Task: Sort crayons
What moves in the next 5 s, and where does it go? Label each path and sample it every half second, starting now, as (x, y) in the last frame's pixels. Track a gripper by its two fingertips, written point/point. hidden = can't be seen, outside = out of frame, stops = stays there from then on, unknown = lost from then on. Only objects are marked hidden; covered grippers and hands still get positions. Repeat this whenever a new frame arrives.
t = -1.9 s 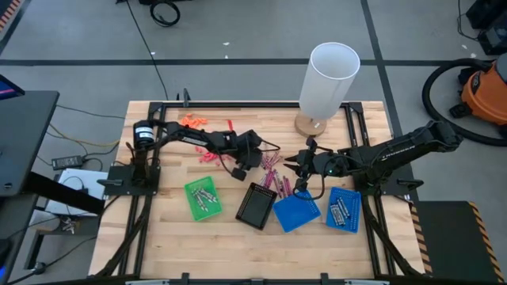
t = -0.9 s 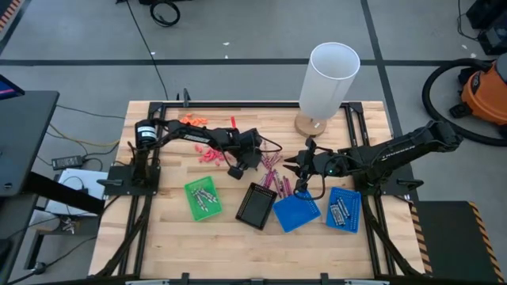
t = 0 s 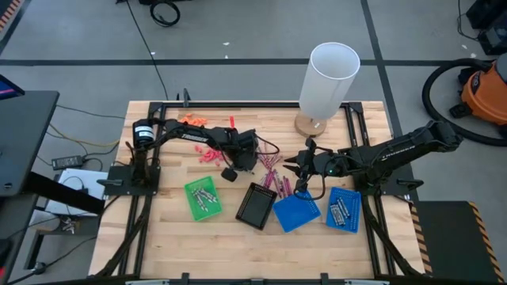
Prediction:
blue crayon with grey wrapper: (247, 169) hidden hidden (284, 154) (292, 154) (291, 154) (290, 154) (289, 154) (288, 158) (292, 174) hidden
robot's left gripper: (246, 171)/(246, 171) (250, 160)/(250, 160) (268, 155)/(268, 156) (285, 152)/(285, 152) (287, 152)/(287, 153) (290, 155)/(290, 155) (290, 154)/(290, 155) (288, 147)/(287, 157) (273, 145)/(273, 155) (263, 150)/(263, 159) (263, 150)/(263, 159)
robot's right gripper: (283, 165)/(284, 161) (284, 167)/(285, 163) (284, 160)/(286, 155) (283, 158)/(286, 151) (288, 153)/(291, 146) (286, 155)/(289, 149) (288, 152)/(288, 152) (287, 154)/(287, 153) (286, 158)/(287, 157) (290, 174)/(291, 172) (311, 192)/(312, 192)

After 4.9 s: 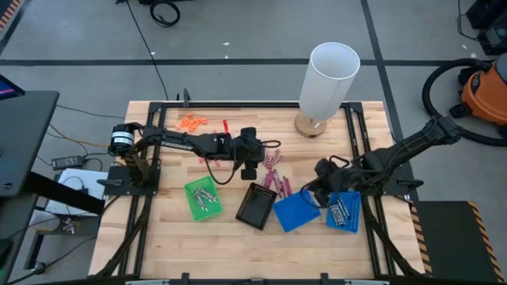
robot's left gripper: (263, 150)/(263, 159) (262, 148)/(262, 157) (263, 148)/(263, 157) (263, 148)/(263, 157) (263, 150)/(262, 159) (253, 154)/(253, 164) (242, 166)/(241, 176) (227, 164)/(228, 173) (222, 154)/(223, 164) (221, 146)/(223, 155) (221, 147)/(223, 156)
robot's right gripper: (307, 188)/(308, 188) (326, 207)/(326, 206) (339, 205)/(340, 204) (338, 206)/(339, 205) (337, 209)/(340, 206) (331, 195)/(334, 191) (314, 182)/(316, 178) (300, 169)/(302, 165) (293, 154)/(296, 150) (296, 156)/(299, 152) (295, 158)/(298, 155)

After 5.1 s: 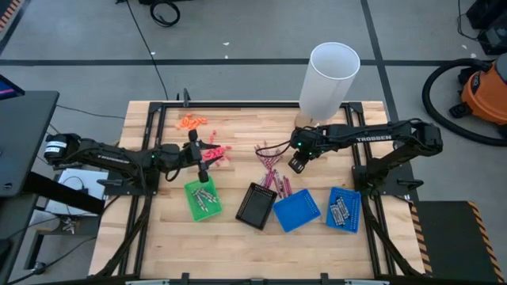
pink crayon: (266, 150) hidden hidden hidden hidden hidden hidden hidden hidden hidden (299, 215)
pink crayon: (273, 157) (273, 157) (273, 157) (276, 156) (284, 154) stops
robot's right gripper: (295, 158)/(298, 155) (285, 158)/(288, 154) (267, 150)/(270, 146) (265, 147)/(268, 144) (265, 146)/(265, 146) (265, 141)/(265, 141) (272, 156)/(272, 156) (300, 180)/(300, 179) (300, 199)/(300, 198) (293, 210)/(293, 208) (291, 202)/(291, 198)

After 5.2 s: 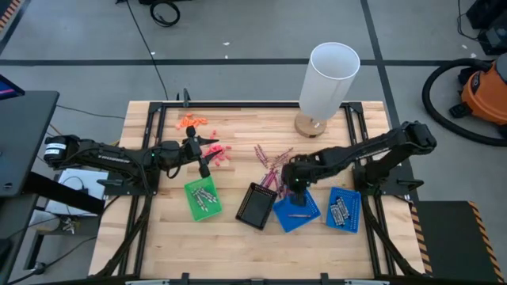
pink crayon: (284, 154) hidden hidden hidden hidden hidden hidden hidden hidden (298, 209) (298, 209)
robot's right gripper: (288, 189)/(289, 185) (288, 163)/(288, 159) (286, 152)/(285, 148) (280, 155)/(279, 152) (280, 158)/(279, 155) (280, 156)/(280, 156) (280, 162)/(280, 162) (285, 199)/(285, 198) (293, 208)/(293, 207) (290, 205)/(290, 201) (280, 180)/(281, 177)

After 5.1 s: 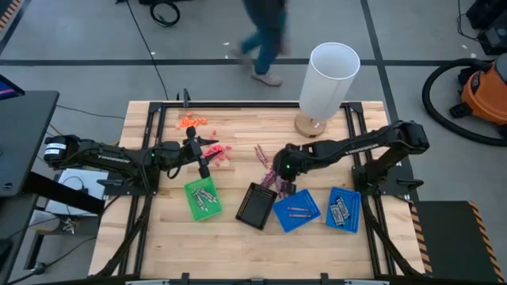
robot's right gripper: (278, 175)/(278, 171) (270, 159)/(271, 154) (260, 152)/(262, 147) (261, 151)/(264, 147) (263, 149)/(264, 148) (264, 148)/(264, 148) (271, 165)/(271, 164) (288, 189)/(288, 188) (296, 207)/(296, 206) (296, 210)/(296, 206) (286, 186)/(287, 181)

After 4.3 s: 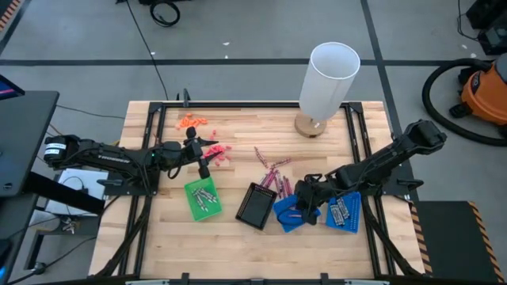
robot's right gripper: (296, 209)/(296, 206) (289, 198)/(290, 194) (279, 172)/(280, 168) (278, 163)/(279, 159) (280, 163)/(281, 160) (282, 162)/(282, 159) (283, 160)/(283, 160) (282, 160)/(282, 159) (279, 162)/(280, 162) (285, 186)/(285, 185) (296, 208)/(296, 207)

